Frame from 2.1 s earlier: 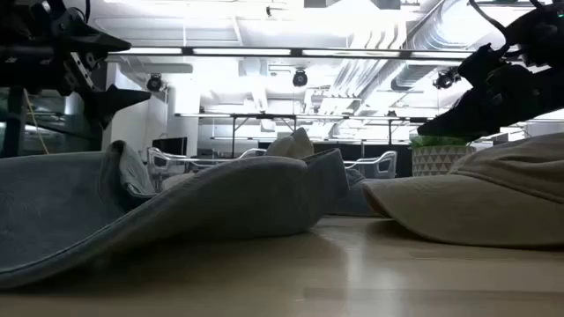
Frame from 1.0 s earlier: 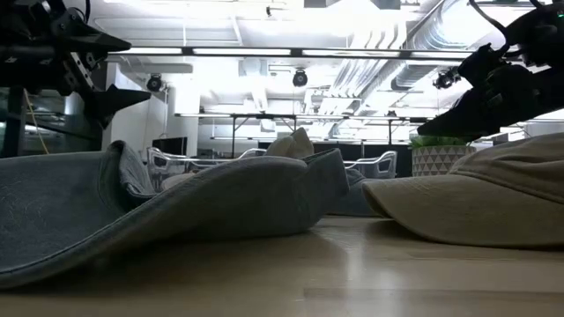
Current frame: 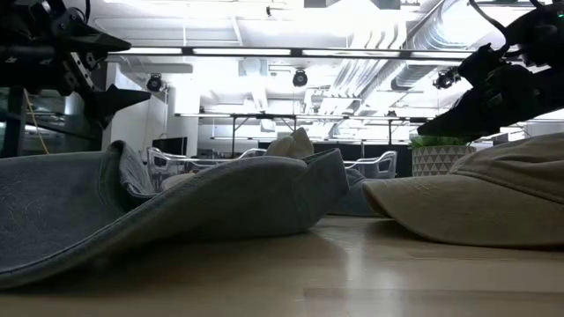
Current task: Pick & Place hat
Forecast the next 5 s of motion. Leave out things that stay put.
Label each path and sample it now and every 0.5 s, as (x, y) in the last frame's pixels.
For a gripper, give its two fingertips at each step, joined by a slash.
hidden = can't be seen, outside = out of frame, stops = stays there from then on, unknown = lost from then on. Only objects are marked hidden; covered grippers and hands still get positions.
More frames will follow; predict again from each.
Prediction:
robot's left gripper: (147, 98)/(130, 53) (147, 98)/(130, 53) (147, 98)/(130, 52) (141, 92)/(131, 37) (129, 88)/(138, 40) (134, 128)/(155, 91) (142, 141)/(173, 110) (171, 158)/(213, 133) (173, 164)/(217, 147) (173, 163)/(218, 148) (179, 187)/(225, 172)

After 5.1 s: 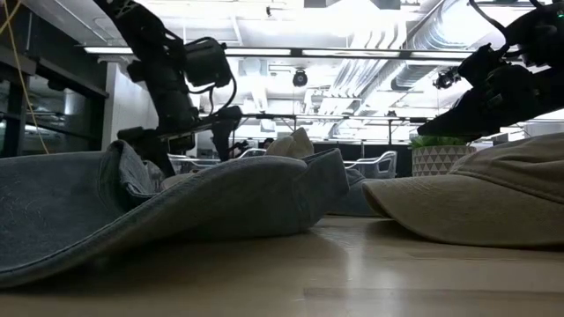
light beige baseball cap: (251, 174) (251, 174) (253, 174) (255, 175) (258, 174) (258, 155) (256, 125) (253, 95) (241, 95) (225, 99) (212, 111)
robot's left gripper: (182, 187)/(228, 171) (193, 188)/(223, 177) (200, 185)/(216, 180) (206, 182)/(207, 182) (208, 176)/(209, 176) (216, 141)/(216, 141) (215, 107)/(215, 107) (212, 72)/(212, 72) (209, 70)/(209, 70) (193, 75)/(193, 75) (186, 90)/(186, 90)

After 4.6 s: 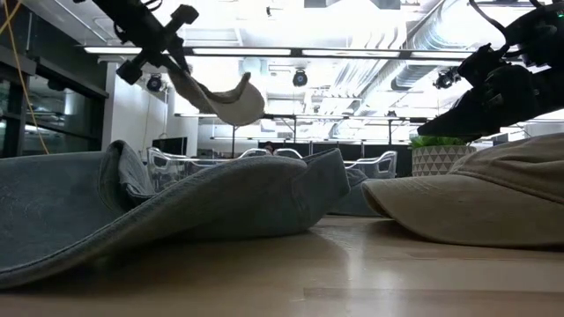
light beige baseball cap: (222, 99) (210, 114) (210, 141) (208, 158) (205, 168) (204, 173) stops
robot's left gripper: (189, 76)/(189, 76) (185, 94)/(185, 94) (191, 115)/(191, 115) (190, 133)/(190, 133) (191, 139)/(192, 137) (189, 146)/(198, 136) (193, 145)/(208, 127) (224, 107)/(239, 86) (246, 83)/(260, 54) (248, 68)/(259, 34) (248, 67)/(258, 31)
robot's right gripper: (419, 131)/(418, 132) (419, 131)/(418, 132) (419, 131)/(418, 132) (419, 131)/(418, 132) (419, 131)/(418, 132) (419, 131)/(418, 132) (419, 131)/(418, 132) (419, 132)/(418, 132) (419, 132)/(418, 132) (419, 130)/(418, 130) (418, 114)/(417, 115)

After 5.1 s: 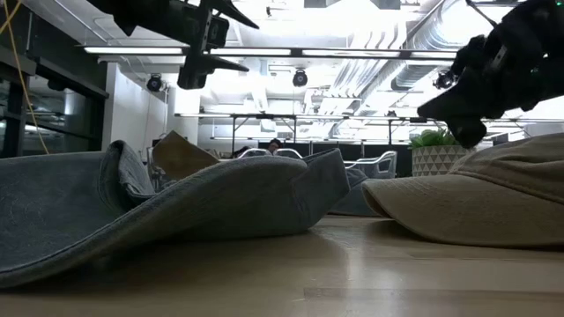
tan baseball cap: (511, 190) (511, 190) (511, 190) (511, 190) (510, 190) (510, 189) (509, 188) (501, 172) (496, 151) (470, 107) (410, 87)
robot's left gripper: (248, 64)/(257, 27) (244, 47)/(252, 6) (244, 45)/(250, 3) (241, 39)/outside (238, 44)/outside (238, 47)/(244, 4) (238, 48)/(245, 5) (238, 48)/(245, 5) (238, 48)/(245, 5) (241, 53)/(249, 13) (257, 28)/outside
robot's right gripper: (419, 109)/(418, 110) (457, 90)/(457, 102) (547, 84)/outside (553, 101)/outside outside (552, 135)/outside (558, 142)/outside (538, 138)/(539, 139) (493, 81)/(493, 81) (449, 28)/(449, 28) (386, 38)/(386, 38)

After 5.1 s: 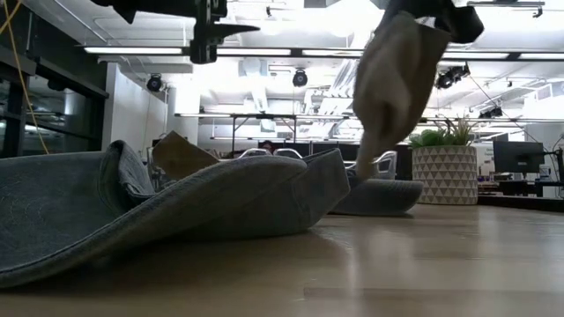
tan baseball cap: (397, 85) (366, 84) (345, 83) (328, 85) (320, 84) (317, 83) (320, 82) (318, 82) (315, 77) (309, 76) (306, 75)
robot's left gripper: (258, 23)/outside (262, 26)/outside (260, 31)/(268, 7) (269, 37)/(282, 30) (294, 35)/(308, 38) (287, 53)/(304, 64) (288, 61)/(307, 70) (288, 60)/(308, 68) (283, 65)/(304, 69) (272, 64)/(292, 67) (284, 65)/(284, 65)
robot's right gripper: (376, 34)/(376, 34) (353, 38)/(353, 38) (342, 40)/(342, 40) (319, 43)/(319, 43) (317, 42)/(317, 42) (316, 40)/(316, 40) (314, 38)/(314, 38) (314, 37)/(314, 37) (311, 32)/(311, 33) stops

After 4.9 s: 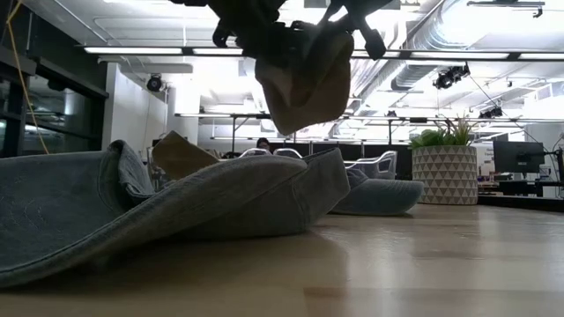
tan baseball cap: (306, 75) (307, 75) (306, 80) (306, 85) (306, 88) (284, 82) (263, 61) (250, 55) (238, 62) (225, 69) (214, 75)
robot's left gripper: (282, 64)/(284, 65) (288, 62)/(288, 62) (285, 70)/(285, 70) (280, 77)/(280, 77) (276, 81)/(276, 81) (271, 68)/(271, 68) (254, 27)/(254, 27) (240, 18)/(240, 18) (237, 13)/(237, 13) (212, 43)/(212, 43) (199, 56)/(199, 56)
robot's right gripper: (311, 32)/(311, 32) (309, 32)/(310, 32) (307, 28)/(310, 34) (302, 24)/(306, 34) (312, 17)/(320, 34) (343, 6)/(349, 22) (355, 17)/(362, 33) (362, 19)/(369, 34) (367, 19)/(375, 34) stops

